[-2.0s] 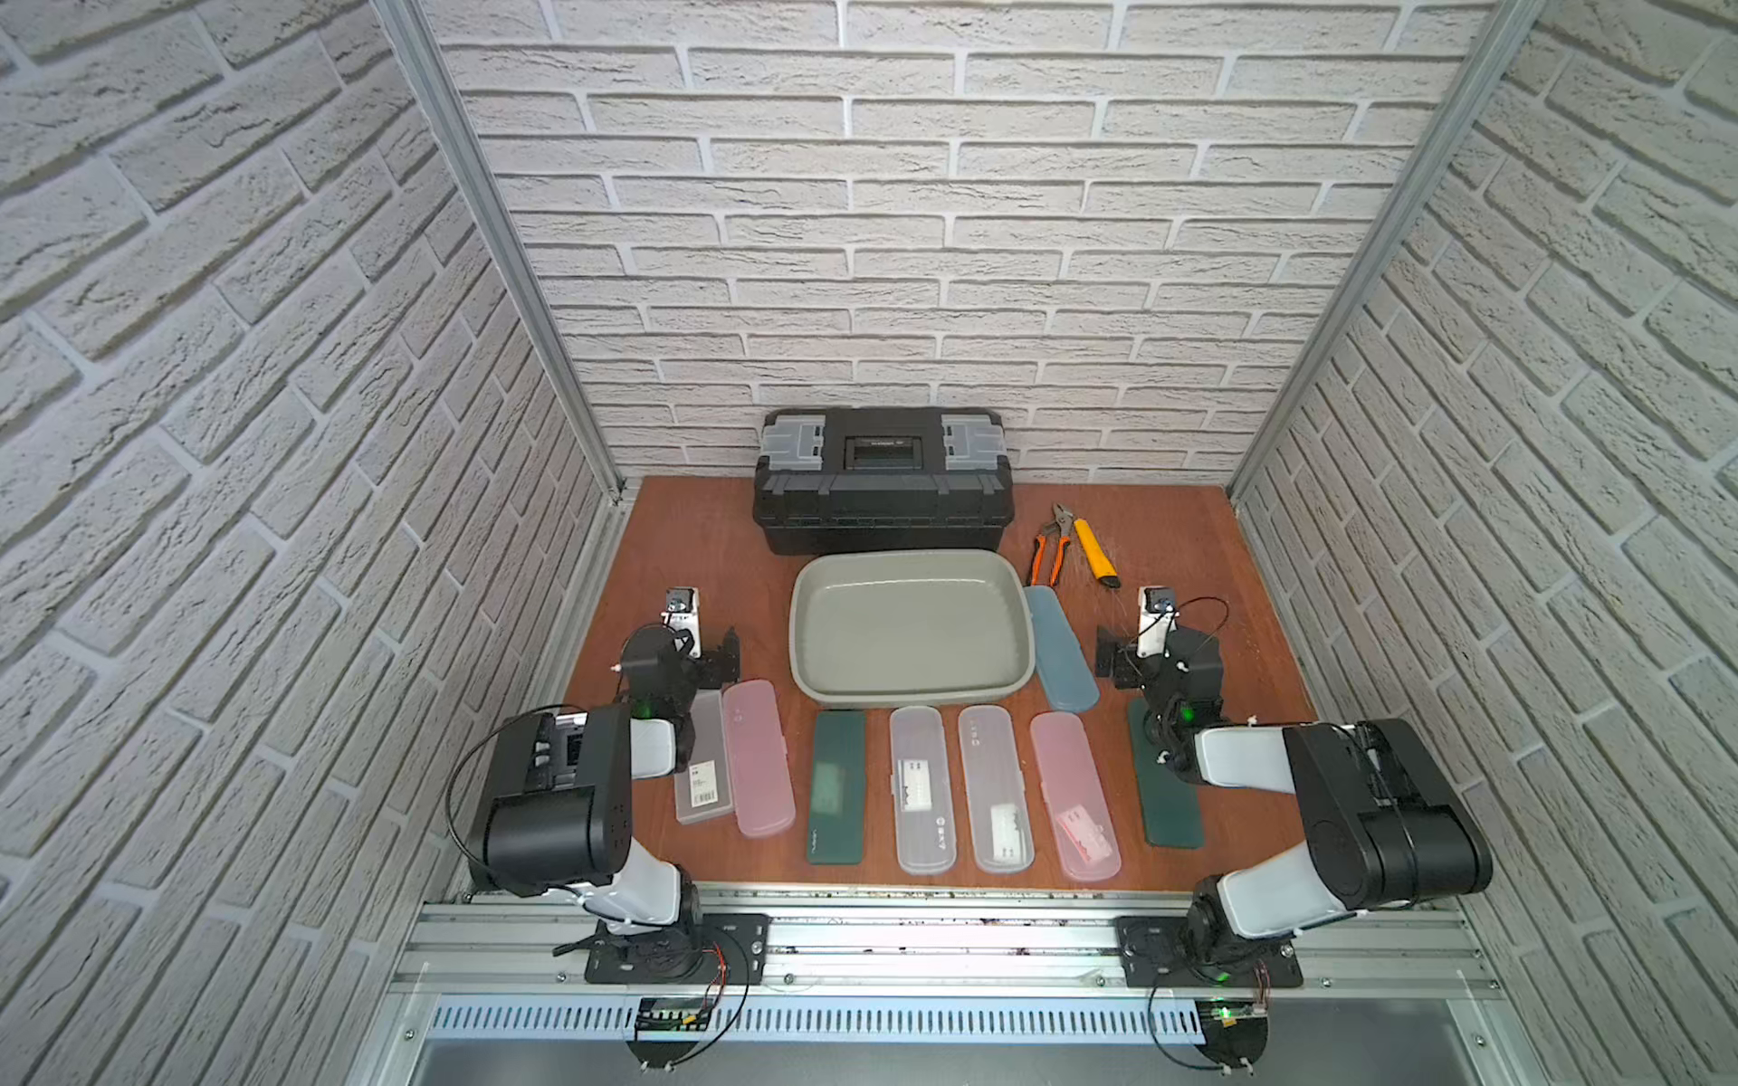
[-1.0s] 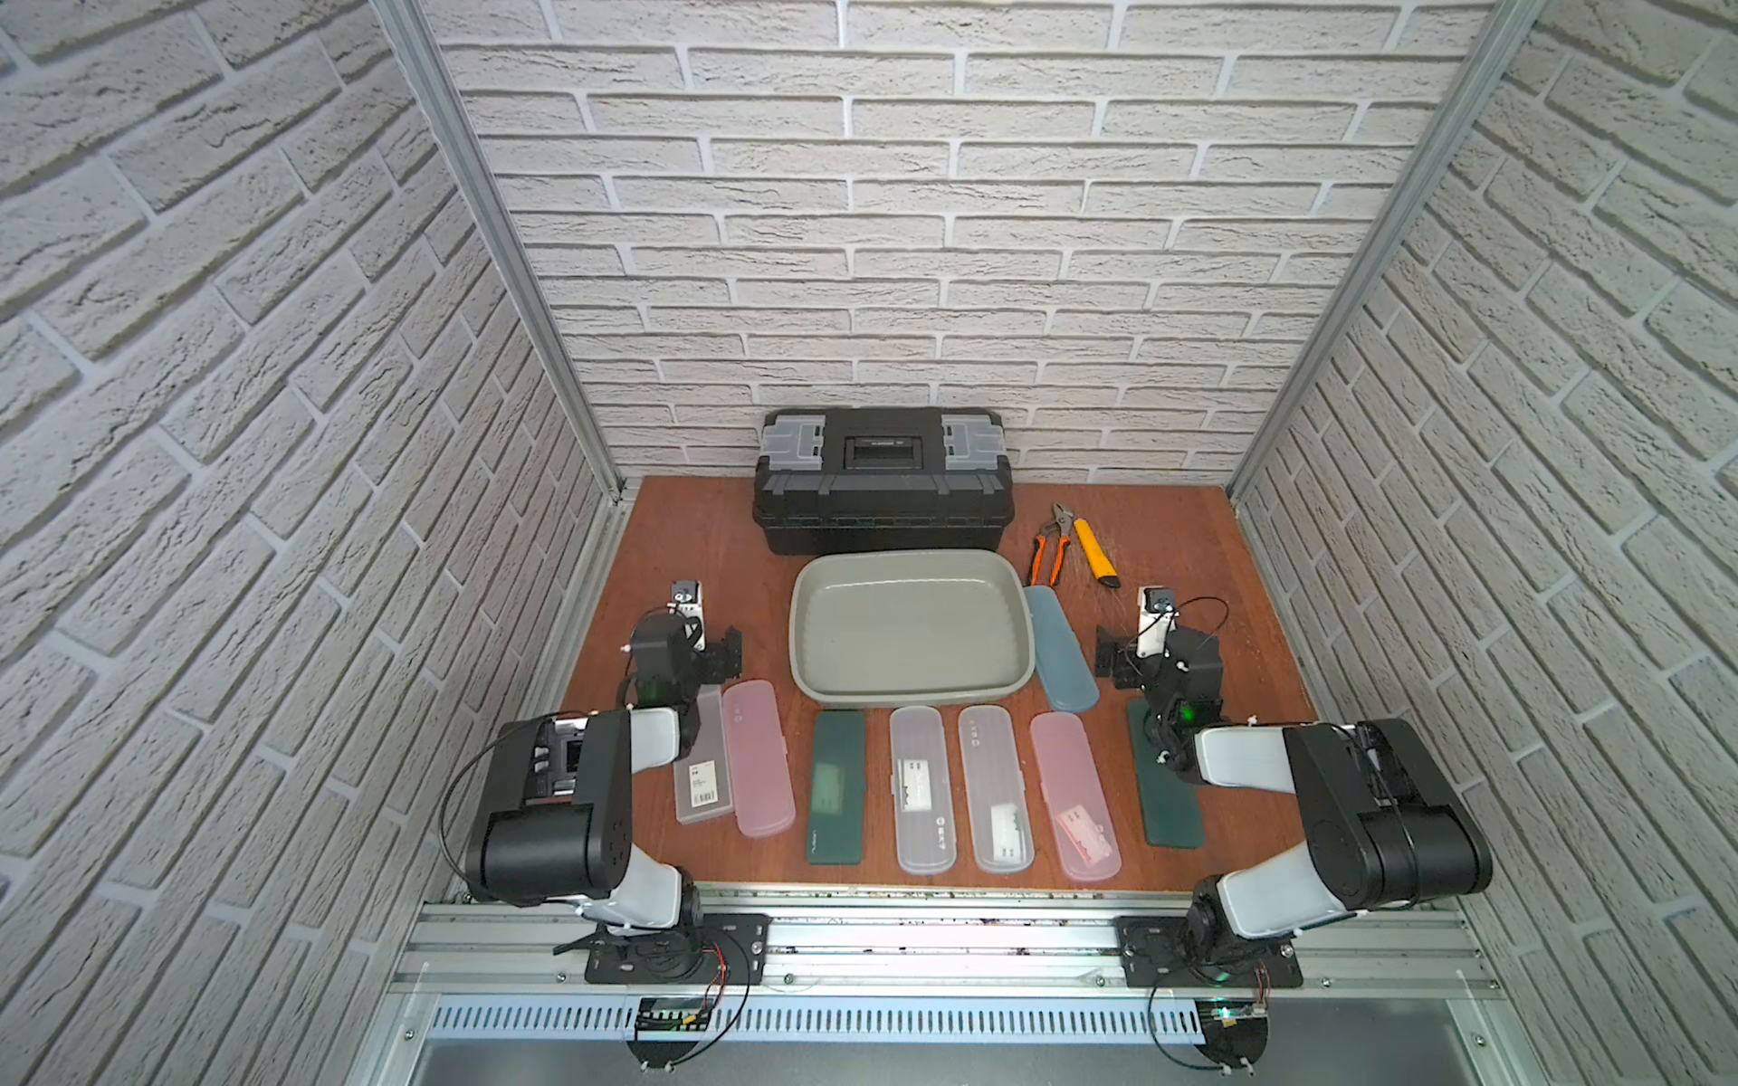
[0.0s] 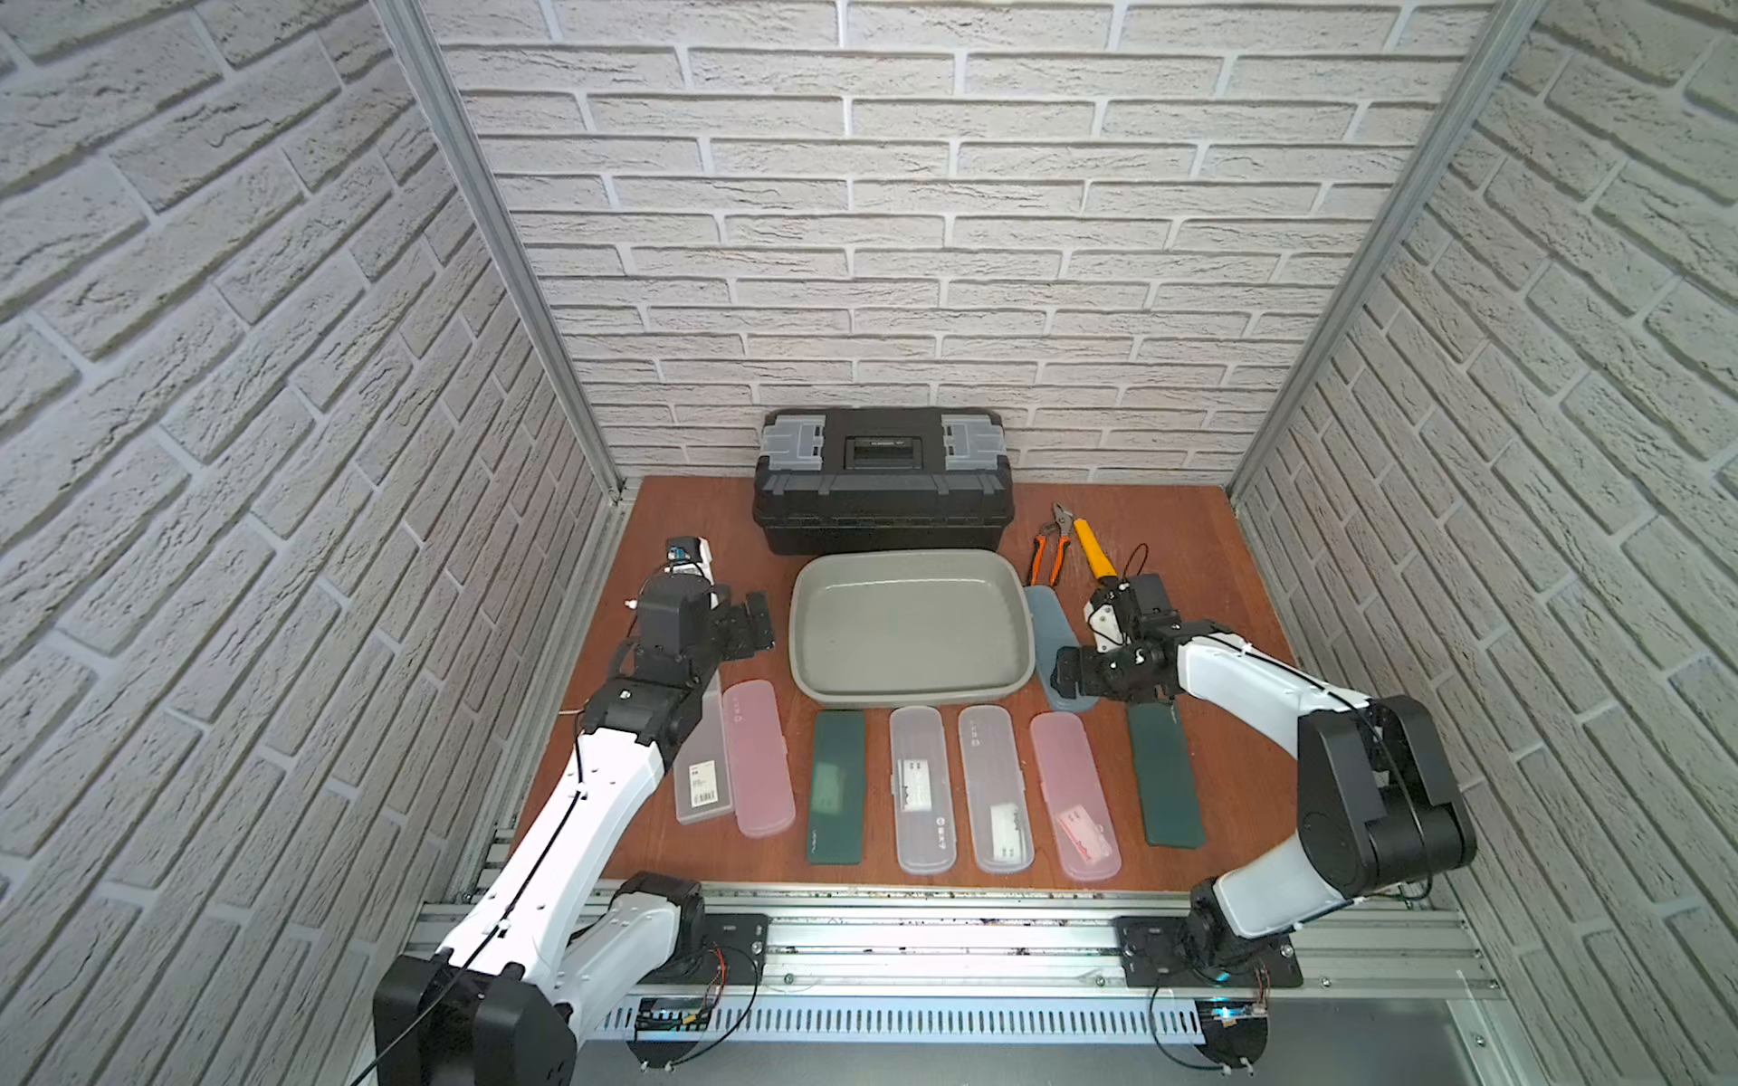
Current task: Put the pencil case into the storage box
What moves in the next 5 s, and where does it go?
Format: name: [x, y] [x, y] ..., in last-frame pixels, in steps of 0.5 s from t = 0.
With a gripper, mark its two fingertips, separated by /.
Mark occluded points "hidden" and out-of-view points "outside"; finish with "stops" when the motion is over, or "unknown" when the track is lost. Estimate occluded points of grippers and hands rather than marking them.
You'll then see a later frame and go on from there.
light blue pencil case: [1059, 649] [1059, 649] [1059, 649] [1064, 651] [1076, 645] [1076, 609] [1032, 587] [996, 588] [986, 599] [979, 610] [978, 617]
robot's left gripper: [692, 607]/[762, 596] [706, 611]/[774, 603] [725, 607]/[793, 602] [737, 595]/[806, 593] [736, 583]/[807, 581] [794, 538]/[859, 545] [839, 549]/[887, 556] [832, 552]/[879, 561] [846, 556]/[894, 569] stops
robot's right gripper: [1052, 682]/[1107, 686] [1041, 678]/[1096, 678] [1041, 681]/[1091, 680] [1046, 685]/[1093, 684] [1060, 679]/[1109, 678] [1069, 640]/[1120, 640] [1012, 624]/[1062, 623] [976, 616]/[1025, 615] [965, 629]/[1014, 628] [966, 631]/[1016, 630] [963, 643]/[1012, 640]

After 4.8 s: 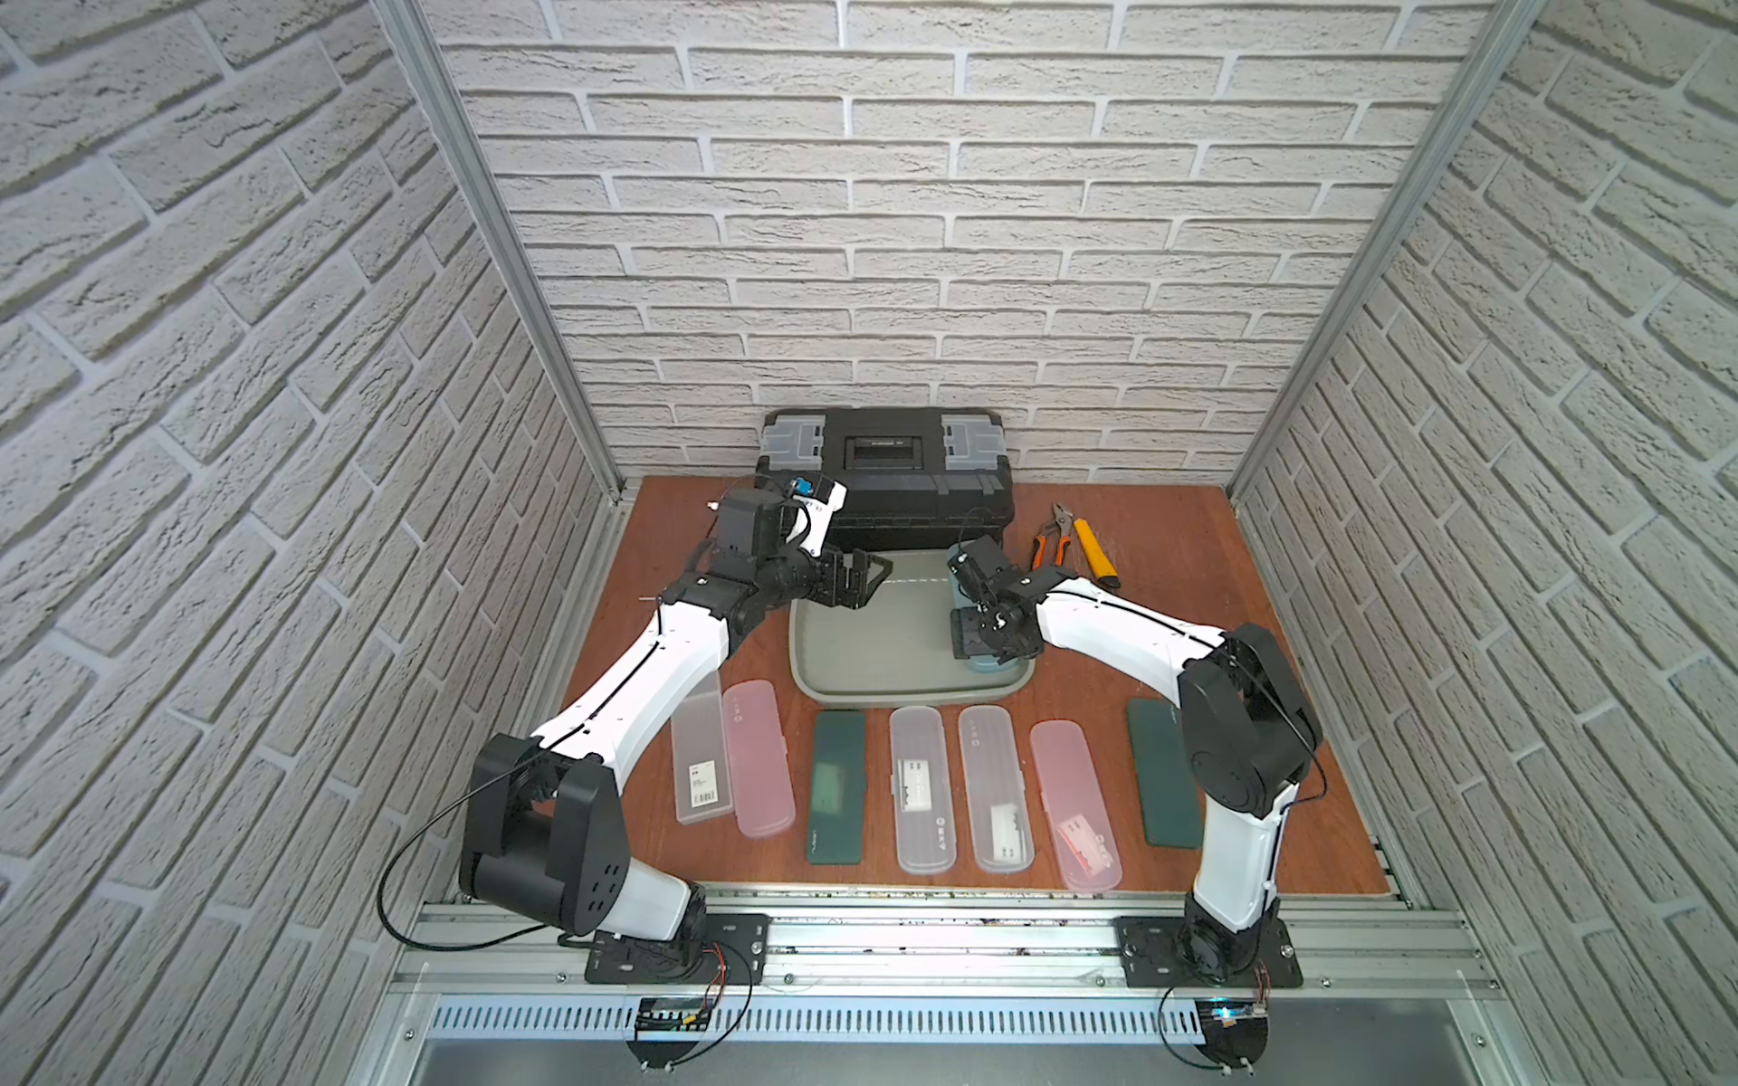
pink pencil case: [1075, 806] [1075, 806] [1075, 806] [1075, 806] [1075, 806] [1075, 806] [1075, 806] [1075, 806] [1075, 806] [1076, 804] [1079, 772]
robot's left gripper: [842, 553]/[893, 569] [845, 554]/[895, 570] [843, 554]/[895, 570] [823, 547]/[878, 561] [810, 546]/[866, 558] [811, 546]/[866, 557] [838, 559]/[893, 574] [877, 578]/[932, 604] stops
robot's right gripper: [963, 641]/[1012, 639] [961, 644]/[1011, 641] [962, 633]/[1020, 628] [944, 618]/[1001, 606] [942, 635]/[996, 615] [953, 629]/[1007, 608] [961, 588]/[1025, 574] [1038, 727]/[1103, 717] [1035, 773]/[1099, 766] [1036, 770]/[1091, 765] [1049, 727]/[1101, 728]

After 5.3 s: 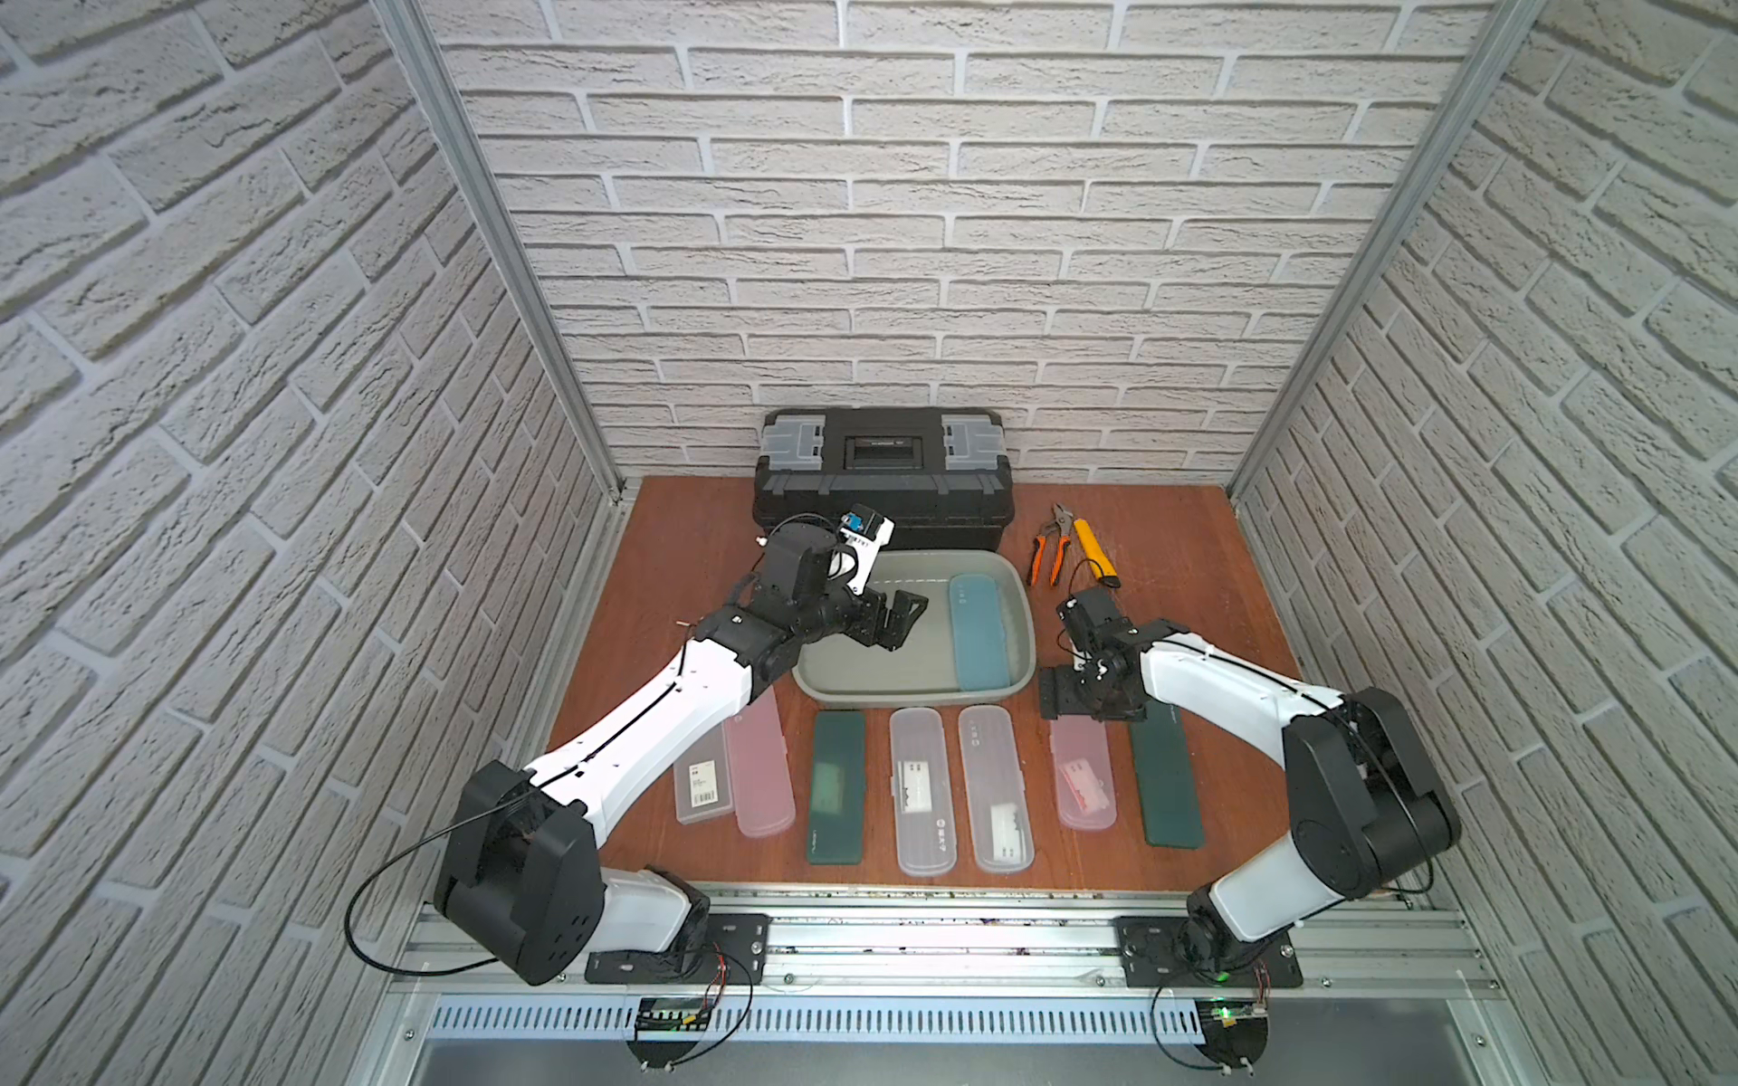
pink pencil case: [1081, 752] [1081, 752] [1081, 752] [1084, 748] [1094, 683] [1045, 590] [969, 578] [950, 599] [930, 621] stops
robot's left gripper: [872, 577]/[927, 605] [874, 578]/[929, 608] [877, 578]/[930, 608] [852, 568]/[908, 598] [854, 564]/[911, 595] [826, 571]/[872, 591] [811, 618]/[858, 622] [811, 604]/[857, 613] stops
robot's right gripper: [1046, 706]/[1107, 709] [1056, 759]/[1120, 766] [1049, 779]/[1112, 787] [1056, 778]/[1111, 783] [1069, 715]/[1126, 722] [1017, 622]/[1071, 621] [948, 609]/[997, 606] [917, 630]/[965, 630] [908, 636]/[959, 638] [911, 627]/[968, 623] [888, 642]/[947, 626]

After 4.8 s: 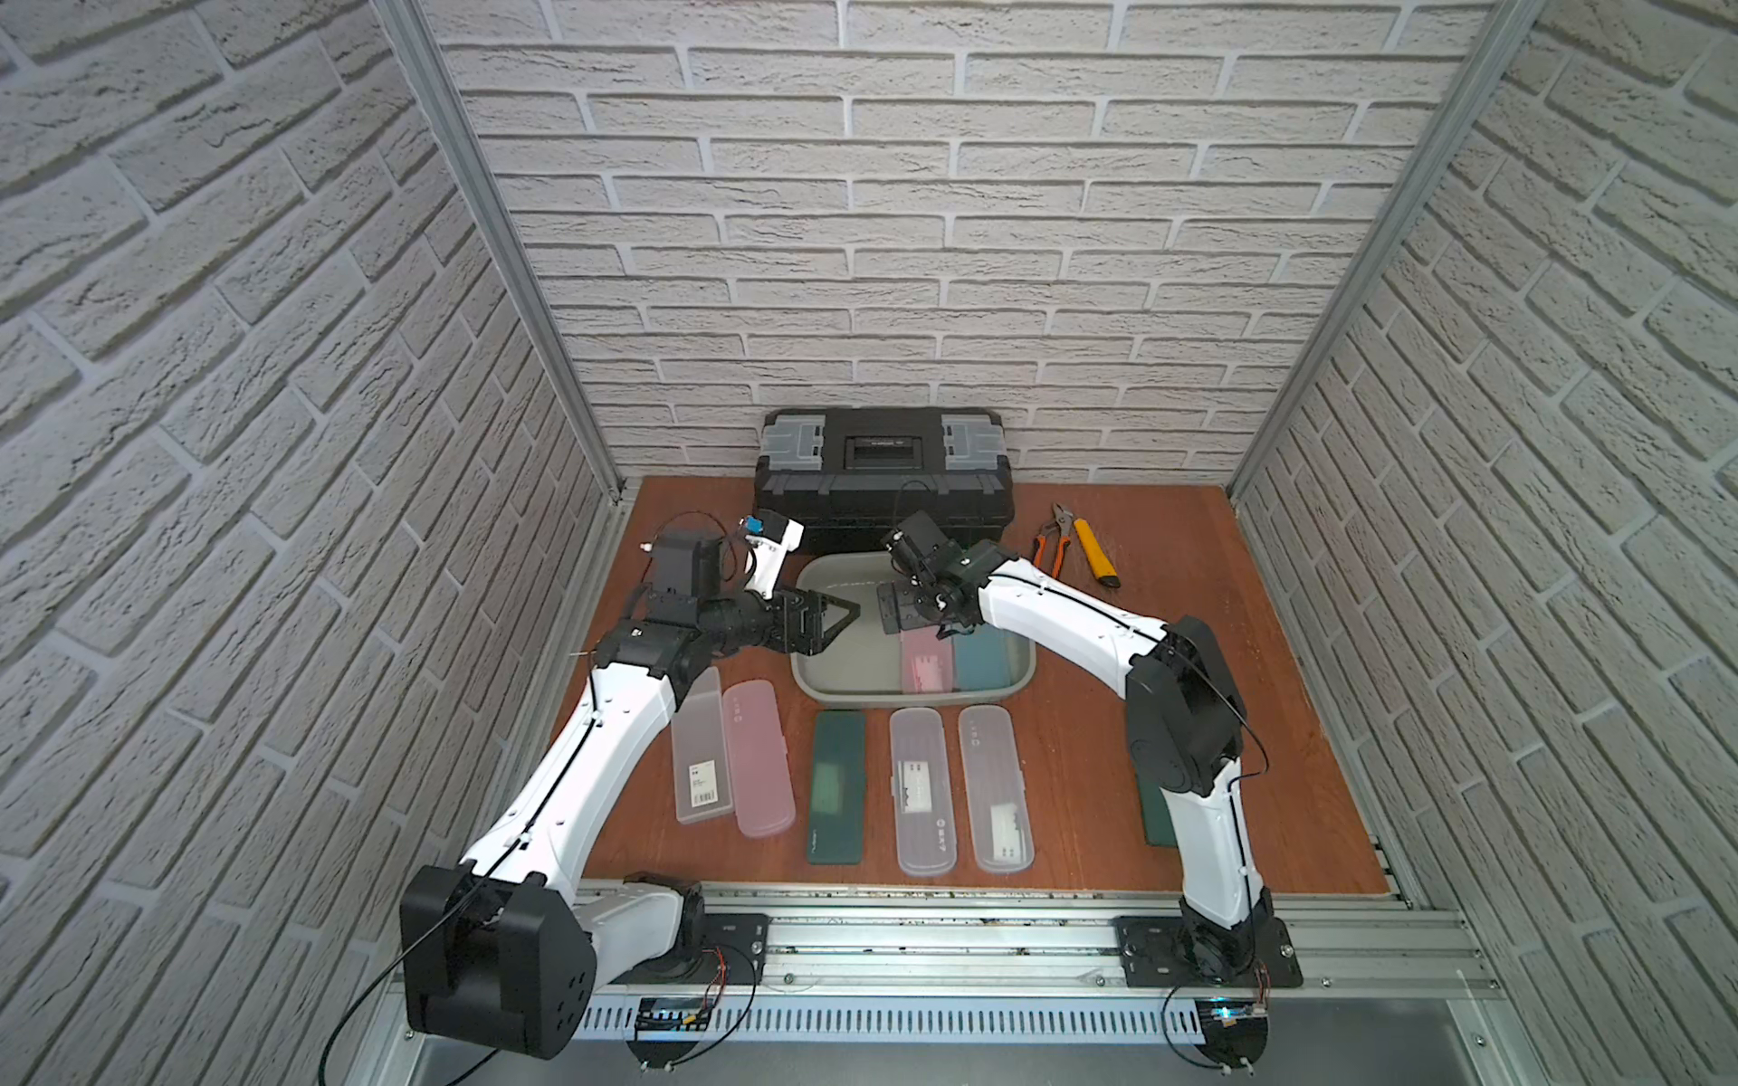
dark green pencil case: [1165, 771] [1165, 771] [1165, 771] [1165, 771] [1165, 771] [1165, 771] [1146, 764] [1123, 755] [1100, 747] stops
robot's left gripper: [812, 599]/[857, 611] [810, 598]/[856, 611] [810, 598]/[856, 611] [859, 639]/[904, 663] [888, 660]/[929, 685] [884, 650]/[926, 678] [882, 649]/[925, 677] [880, 647]/[924, 676] [878, 645]/[922, 675] [866, 635]/[910, 658] [866, 632]/[909, 654]
robot's right gripper: [892, 612]/[953, 602] [899, 647]/[956, 626] [905, 642]/[962, 619] [1011, 563]/[1082, 563] [1123, 691]/[1191, 718] [1122, 726]/[1186, 757] [1107, 731]/[1167, 765] [1076, 720]/[1133, 743] [1057, 702]/[1117, 723] [1061, 747]/[1128, 758] [1070, 782]/[1139, 790]

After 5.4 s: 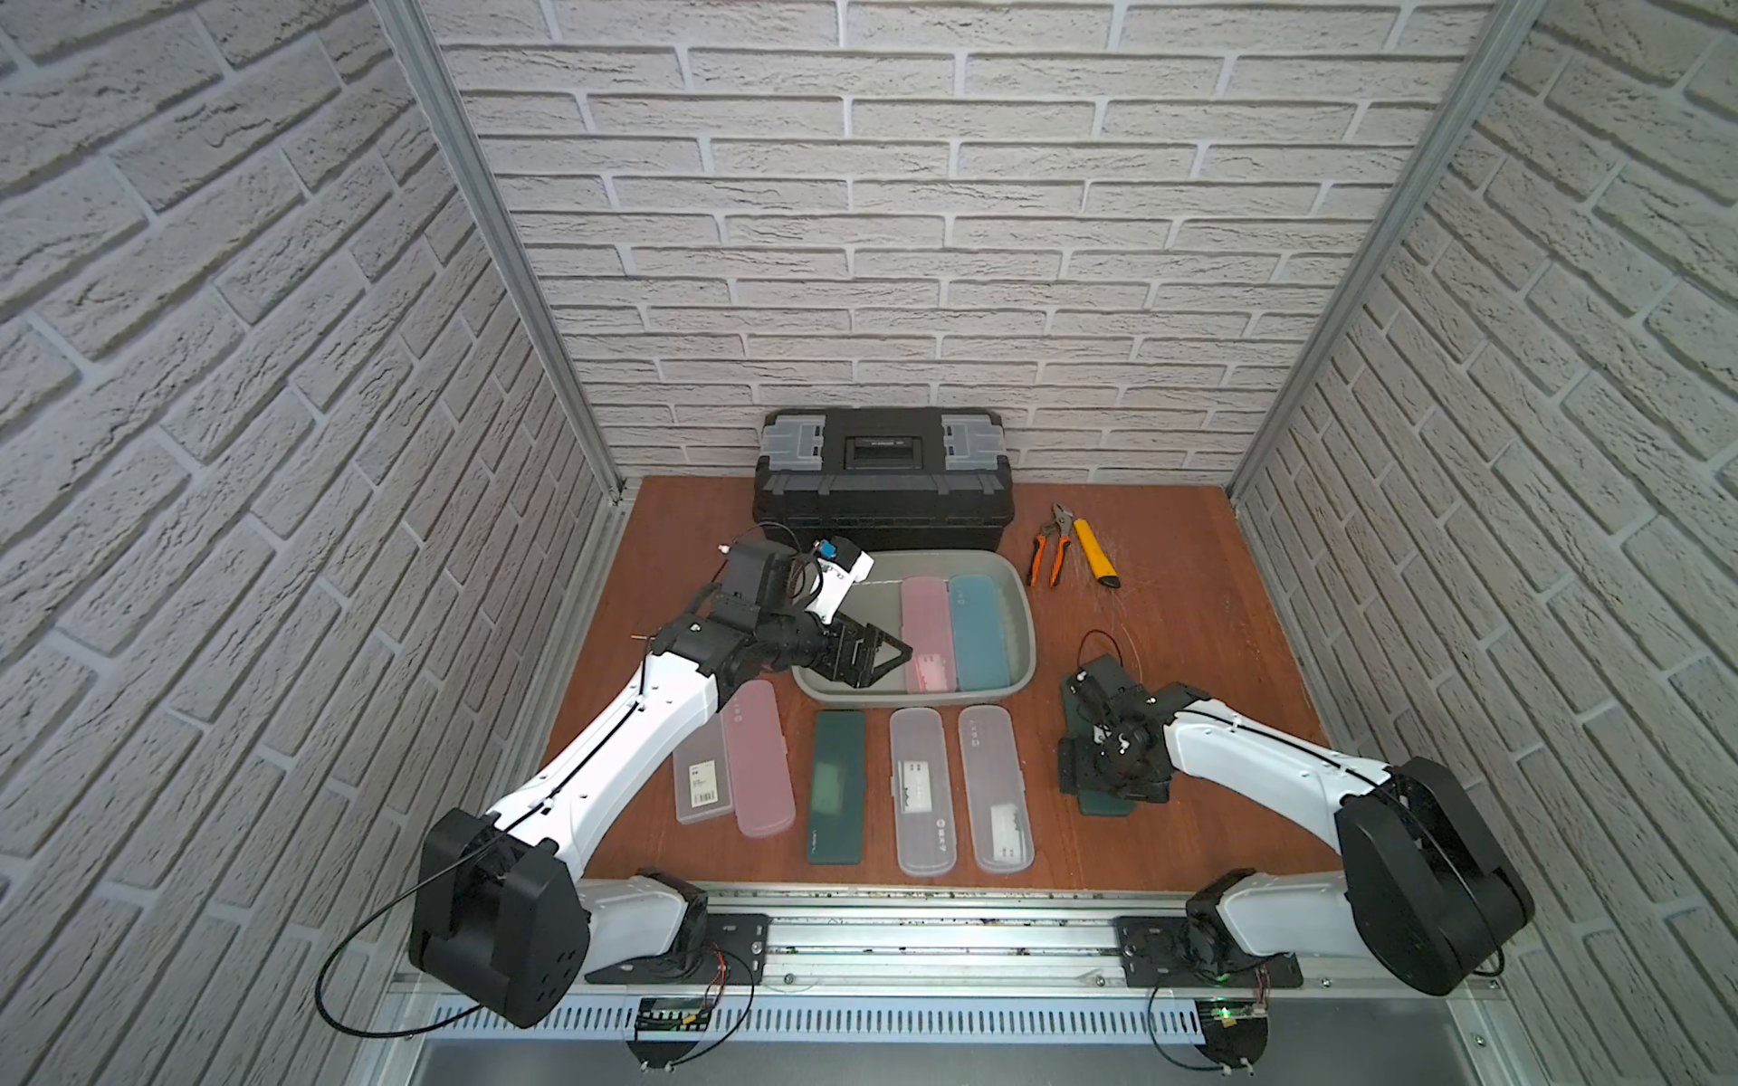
dark green pencil case: [1097, 747] [1097, 738] [1113, 614] [1006, 581] [932, 606] [886, 625] stops
robot's left gripper: [865, 633]/[909, 654] [828, 616]/[881, 645] [773, 646]/[834, 650] [779, 634]/[831, 627] [763, 615]/[807, 601] [790, 636]/[841, 635] [775, 632]/[828, 631] [745, 623]/[800, 616] stops
robot's right gripper: [1065, 784]/[1126, 791] [1070, 775]/[1122, 781] [1083, 659]/[1138, 665] [965, 617]/[1014, 619] [883, 635]/[928, 636] [862, 662]/[905, 663] [853, 662]/[907, 662] [843, 608]/[902, 600] [845, 641]/[899, 625] [854, 632]/[908, 617] [855, 623]/[910, 612]

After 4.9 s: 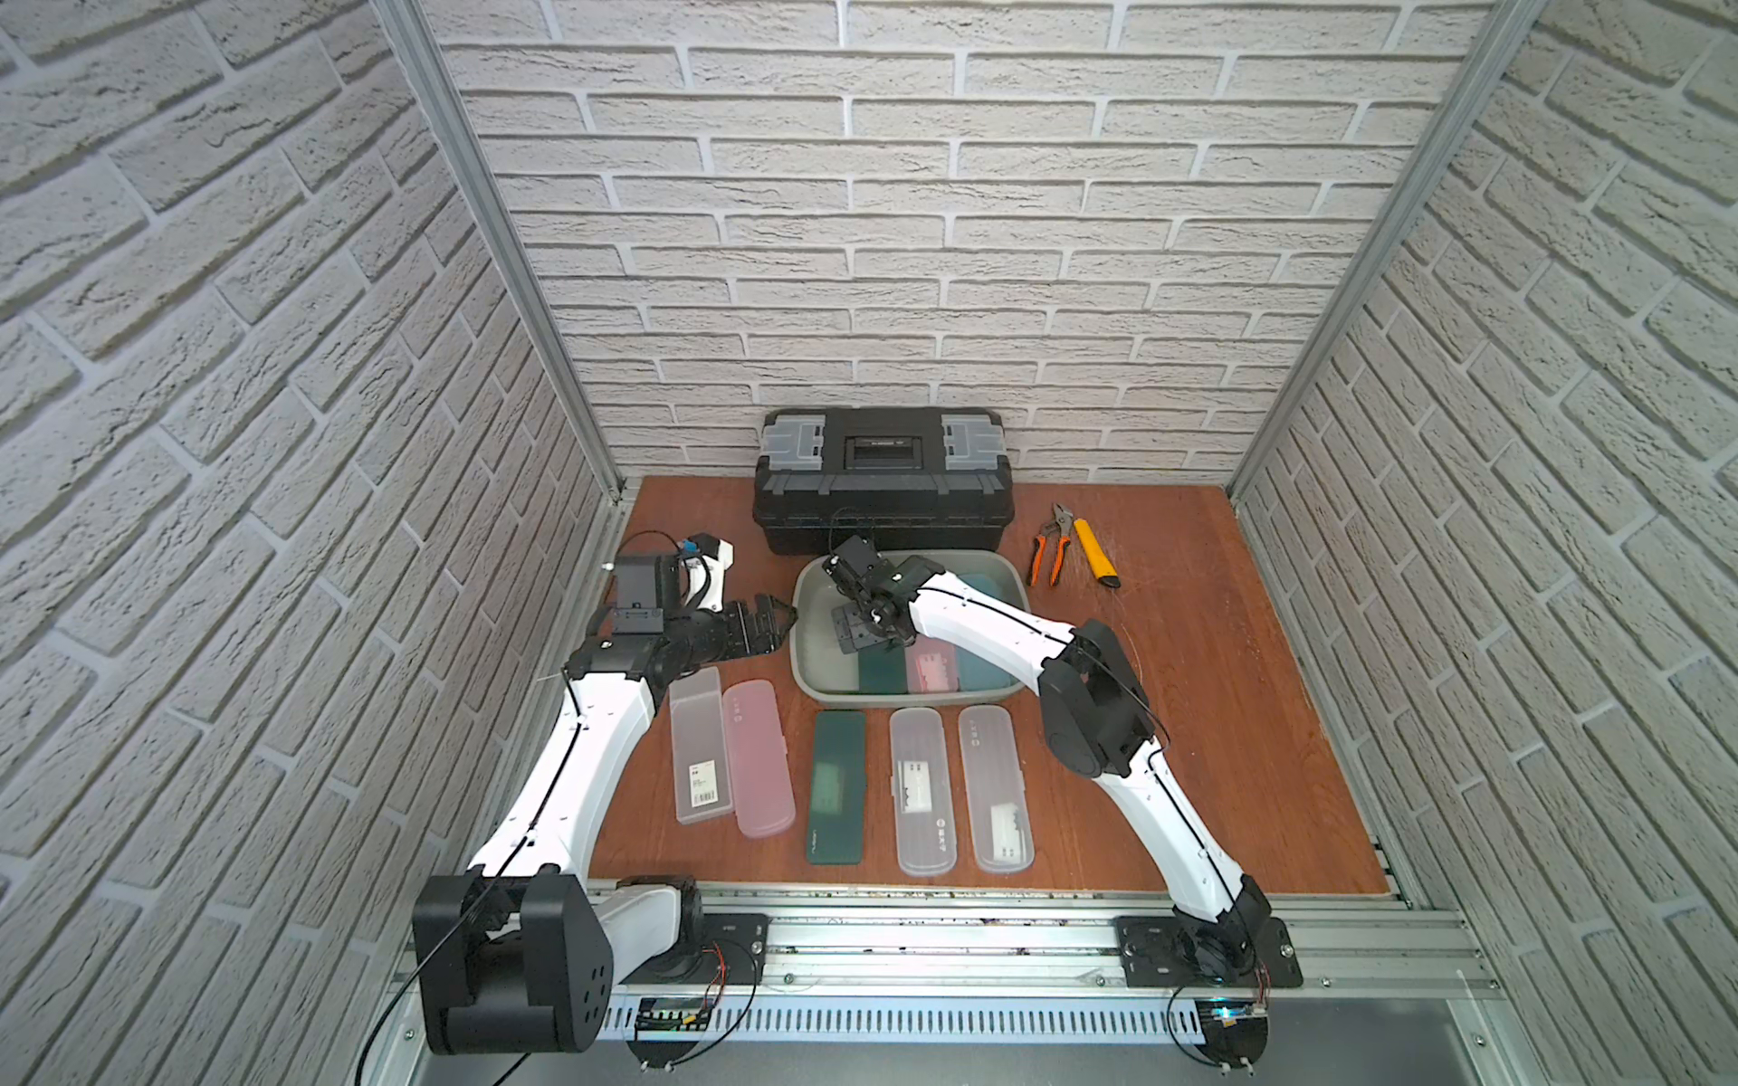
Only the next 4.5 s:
clear pencil case with white label: [997, 787] [997, 787] [997, 787] [997, 787] [995, 787] [1002, 787] [1029, 777] [1065, 761] [1032, 668] [911, 605]
robot's left gripper: [742, 625]/[796, 615] [780, 639]/[835, 637] [817, 684]/[878, 687] [832, 683]/[893, 689] [822, 669]/[886, 673] [816, 670]/[881, 675] [804, 663]/[870, 669] [794, 634]/[862, 639] [769, 579]/[831, 577] [745, 597]/[801, 590]
robot's right gripper: [854, 629]/[908, 615] [906, 584]/[964, 580] [986, 742]/[1042, 737] [977, 803]/[1033, 796] [962, 821]/[1019, 807] [983, 819]/[1044, 803] [992, 818]/[1046, 807] [1040, 803]/[1097, 799] [1001, 694]/[1059, 694] [878, 625]/[929, 624]

